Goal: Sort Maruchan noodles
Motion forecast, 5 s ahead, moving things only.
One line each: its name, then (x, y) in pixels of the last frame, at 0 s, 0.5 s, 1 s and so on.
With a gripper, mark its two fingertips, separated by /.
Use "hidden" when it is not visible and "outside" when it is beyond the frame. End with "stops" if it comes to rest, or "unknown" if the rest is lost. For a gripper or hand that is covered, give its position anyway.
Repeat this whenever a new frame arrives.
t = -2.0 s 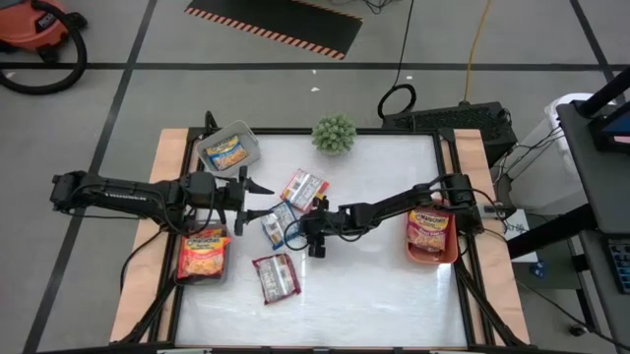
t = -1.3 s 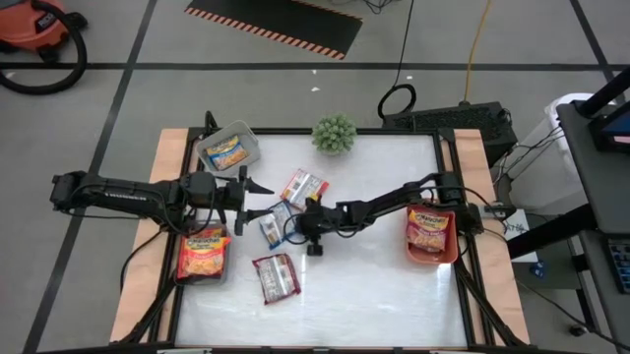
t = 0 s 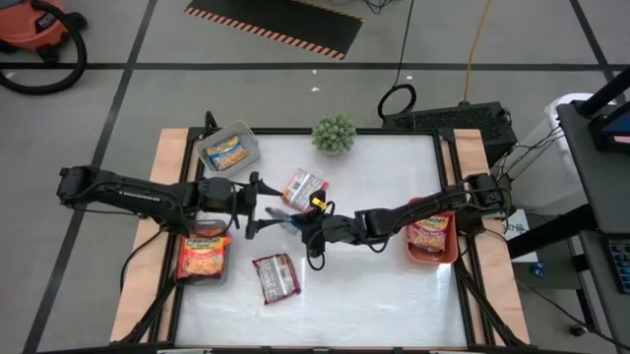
blue noodle packet: (285, 219) (285, 220) (285, 221) (285, 206) (263, 176) (235, 143) (227, 139) (225, 143) (224, 146) (232, 152) (234, 153)
robot's left gripper: (283, 196)/(282, 221) (290, 214)/(284, 239) (290, 218)/(288, 229) (287, 209)/(286, 218) (253, 158)/(257, 165) (229, 136)/(234, 142) (227, 140)/(230, 146) (227, 135)/(233, 142) (232, 143)/(241, 153) (232, 151)/(243, 162) (229, 152)/(240, 163)
robot's right gripper: (292, 215)/(292, 214) (290, 216)/(290, 216) (290, 216)/(290, 216) (304, 200)/(305, 197) (335, 199)/(336, 195) (337, 201)/(338, 198) (336, 205)/(337, 201) (336, 206)/(337, 202) (336, 206)/(337, 202) (333, 212)/(334, 209) (331, 213)/(332, 209)

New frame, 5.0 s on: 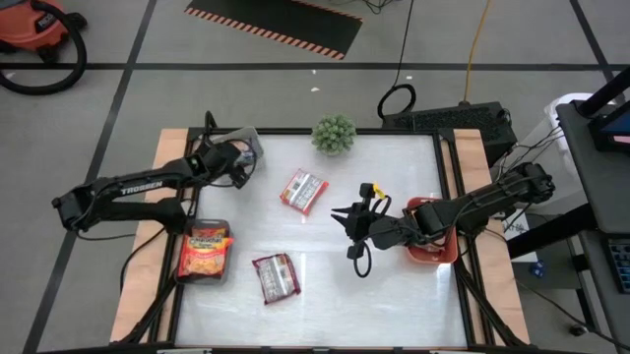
red-orange noodle packet: (304, 191) (304, 191) (304, 191) (304, 191) (303, 191) (300, 193) (297, 195) (296, 196) (296, 195) (296, 196) (302, 206)
robot's left gripper: (229, 152)/(240, 163) (239, 157)/(249, 168) (243, 160)/(252, 172) (252, 173)/(258, 186) (256, 185)/(260, 200) (256, 195)/(260, 210) (257, 198)/(260, 213) (259, 196)/(261, 212) (260, 195)/(262, 212) (258, 185)/(262, 201) (264, 184)/(267, 201)
robot's right gripper: (331, 213)/(332, 209) (328, 201)/(329, 197) (318, 192)/(319, 188) (322, 190)/(324, 182) (321, 193)/(323, 184) (316, 187)/(317, 185) (318, 193)/(318, 193) (319, 199)/(321, 189) (316, 197)/(316, 194) (311, 187)/(311, 187) (309, 197)/(309, 197)

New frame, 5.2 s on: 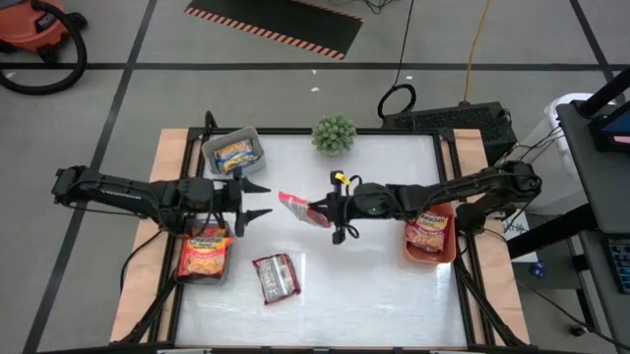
red-orange noodle packet: (304, 209) (304, 216) (304, 222) (303, 226) (303, 229) (284, 239) (264, 247) (261, 248) (259, 248) (259, 242) (260, 236)
robot's left gripper: (270, 191)/(271, 209) (286, 198)/(286, 222) (300, 210)/(295, 237) (299, 215)/(296, 232) (297, 219)/(295, 228) (282, 222)/(280, 231) (267, 218)/(266, 226) (265, 211)/(265, 220) (257, 208)/(257, 216) stops
robot's right gripper: (306, 206)/(306, 206) (304, 218)/(304, 218) (304, 219)/(304, 219) (305, 220)/(305, 220) (305, 219)/(305, 219) (308, 206)/(308, 202) (315, 213)/(315, 209) (287, 240)/(286, 234) (280, 264)/(277, 253) (275, 252)/(275, 252) (274, 231)/(274, 231)

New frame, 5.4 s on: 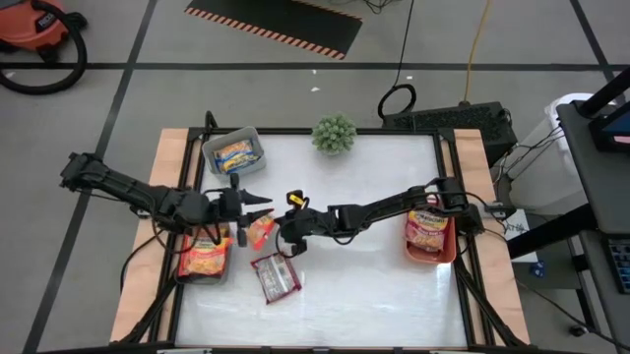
red-orange noodle packet: (260, 230) (261, 228) (268, 224) (282, 222) (292, 222) (297, 244) (293, 251) (298, 236) (304, 221) stops
robot's left gripper: (272, 201)/(274, 210) (283, 199)/(285, 206) (279, 200)/(281, 209) (277, 199)/(280, 215) (283, 211)/(282, 229) (278, 226)/(274, 245) (282, 233)/(278, 251) (287, 216)/(286, 235) (299, 215)/(300, 233) (311, 217)/(312, 235) (312, 222)/(312, 234)
robot's right gripper: (275, 220)/(275, 220) (276, 216)/(276, 216) (279, 213)/(279, 213) (287, 210)/(287, 210) (296, 209)/(296, 209) (300, 231)/(300, 231) (295, 247)/(295, 247) (313, 216)/(313, 216) (315, 210)/(315, 210) stops

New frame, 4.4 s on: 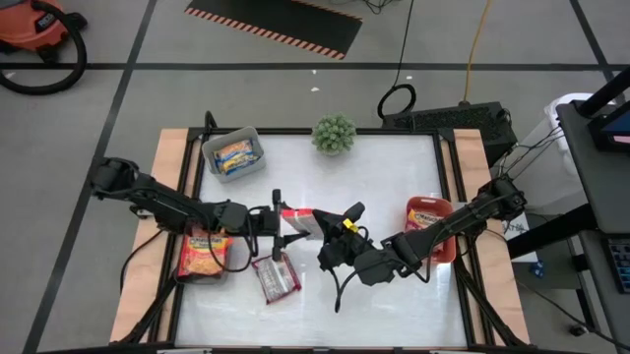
red-orange noodle packet: (304, 222) (301, 223) (298, 225) (280, 230) (250, 238) (220, 246) (214, 251) (208, 263) (205, 249) stops
robot's left gripper: (310, 217)/(310, 235) (312, 218)/(312, 234) (311, 224)/(311, 234) (285, 221)/(285, 231) (240, 231)/(239, 240) (223, 242)/(220, 250) (216, 243)/(212, 250) (209, 256)/(204, 261) (208, 240)/(202, 244) (205, 242)/(199, 246) (212, 236)/(205, 241)
robot's right gripper: (315, 210)/(315, 210) (314, 210)/(314, 210) (314, 211)/(314, 211) (333, 219)/(333, 219) (345, 228)/(345, 228) stops

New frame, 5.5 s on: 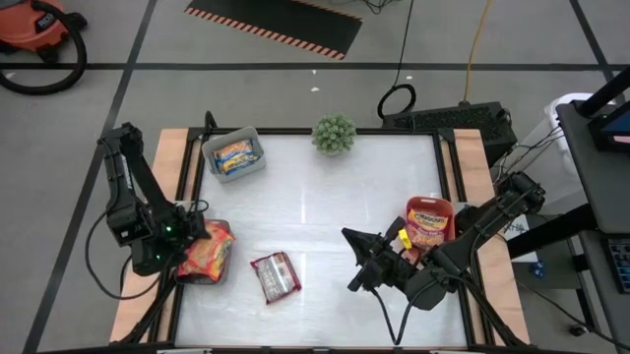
robot's left gripper: (212, 237)/(200, 244) (207, 232)/(196, 239) (210, 225)/(201, 238) (225, 214)/(225, 233) (243, 211)/(245, 232) (272, 239)/(273, 261) (270, 250)/(269, 272) stops
robot's right gripper: (344, 230)/(344, 230) (344, 229)/(344, 229) (335, 235)/(335, 235) (304, 232)/(304, 232) (292, 245)/(292, 245) (300, 269)/(300, 266) (295, 277)/(296, 269) (294, 282)/(294, 273) (295, 287)/(295, 276) (297, 291)/(298, 281) (293, 280)/(293, 275)

